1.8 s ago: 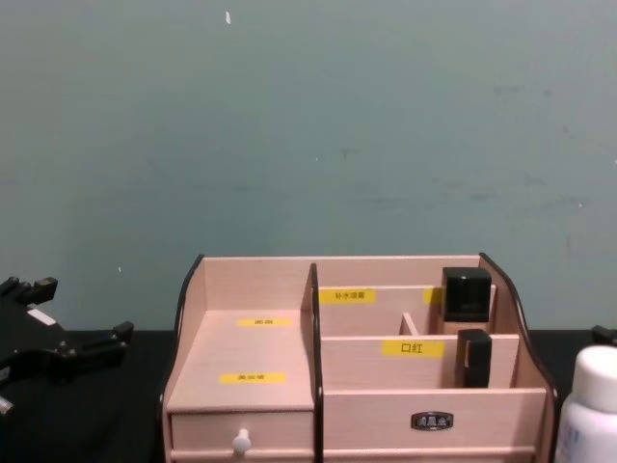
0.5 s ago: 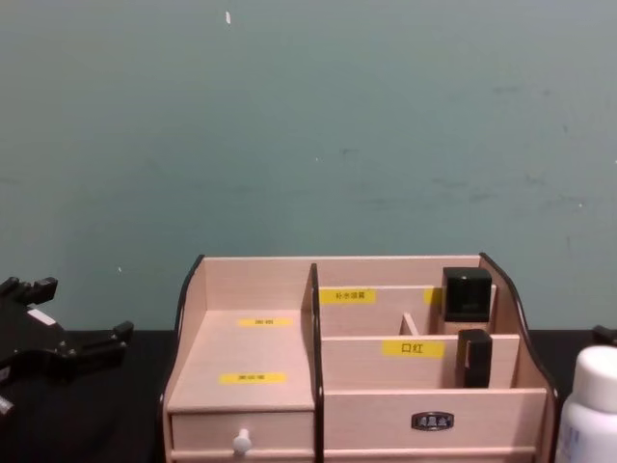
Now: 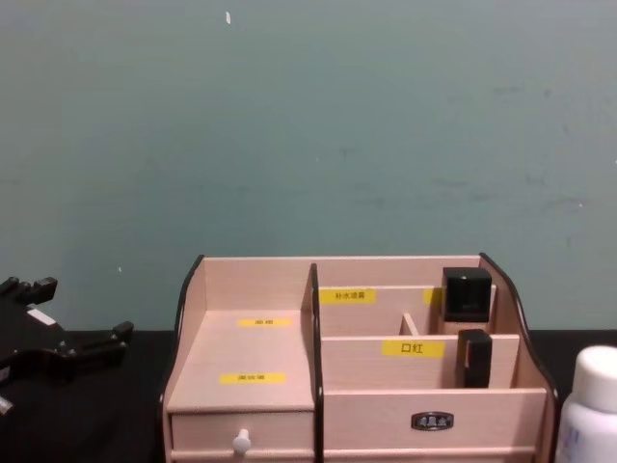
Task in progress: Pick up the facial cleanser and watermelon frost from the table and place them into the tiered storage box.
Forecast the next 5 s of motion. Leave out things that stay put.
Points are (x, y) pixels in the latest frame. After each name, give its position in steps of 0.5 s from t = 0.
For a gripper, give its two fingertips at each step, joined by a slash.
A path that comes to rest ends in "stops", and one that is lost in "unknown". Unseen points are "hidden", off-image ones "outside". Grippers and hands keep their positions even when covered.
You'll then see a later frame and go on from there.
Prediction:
robot's right gripper: outside outside outside outside outside outside outside outside/(611, 426) outside/(604, 427) outside/(597, 431) outside/(593, 435)

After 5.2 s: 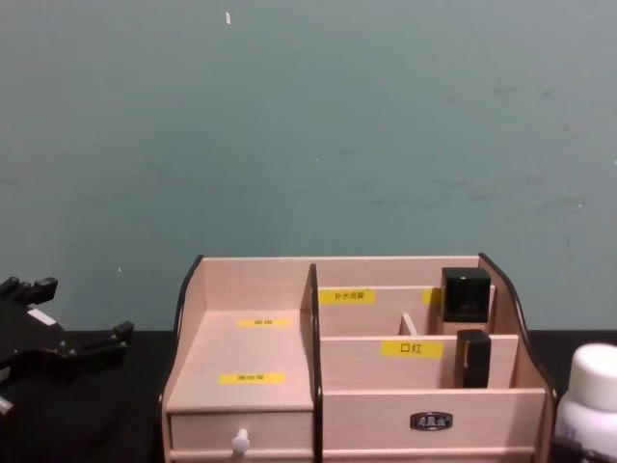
white spray bottle: (586, 445) (507, 353) (429, 261) (389, 232) (382, 254) (377, 275) (376, 295) (378, 304) stops
robot's right gripper: (554, 460)/(590, 430) (492, 338)/(527, 312) (384, 235)/(422, 217) (356, 224)/(392, 209) (350, 249)/(385, 234) (339, 280)/(373, 264) (343, 291)/(378, 275) (333, 293)/(387, 268) (346, 234)/(406, 203) (411, 202)/(475, 168) (487, 283)/(553, 239)

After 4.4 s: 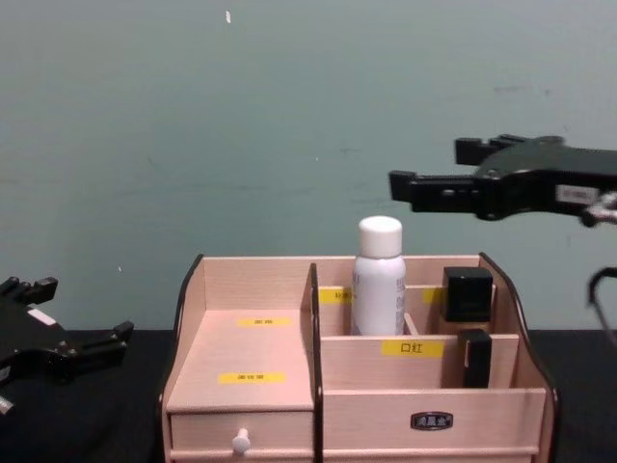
robot's right gripper: (392, 197)/(454, 164) (474, 259)/(539, 216) (504, 419)/(571, 365) outside/(544, 451) outside outside outside outside outside outside outside

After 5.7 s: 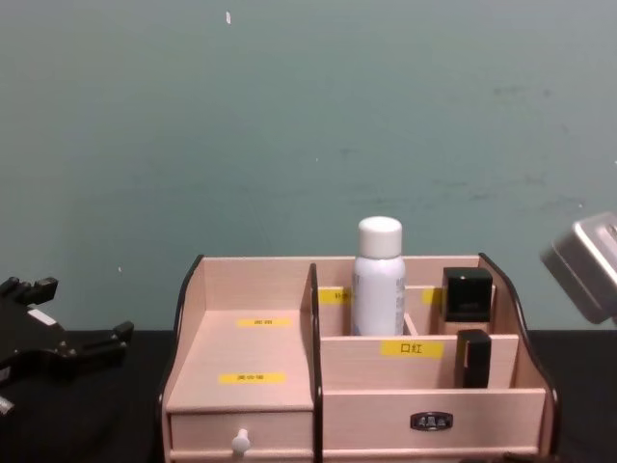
cream jar with blue lid: hidden hidden (405, 457) (304, 339) (275, 326) (253, 316) (261, 319) (256, 331) stops
robot's right gripper: outside outside (365, 461)/(417, 422) (261, 329)/(315, 300) (213, 312)/(267, 285) (217, 311)/(267, 286) (224, 315)/(274, 291) (215, 319)/(284, 285) (222, 289)/(291, 255) (323, 284)/(394, 246) (516, 295)/(597, 266)

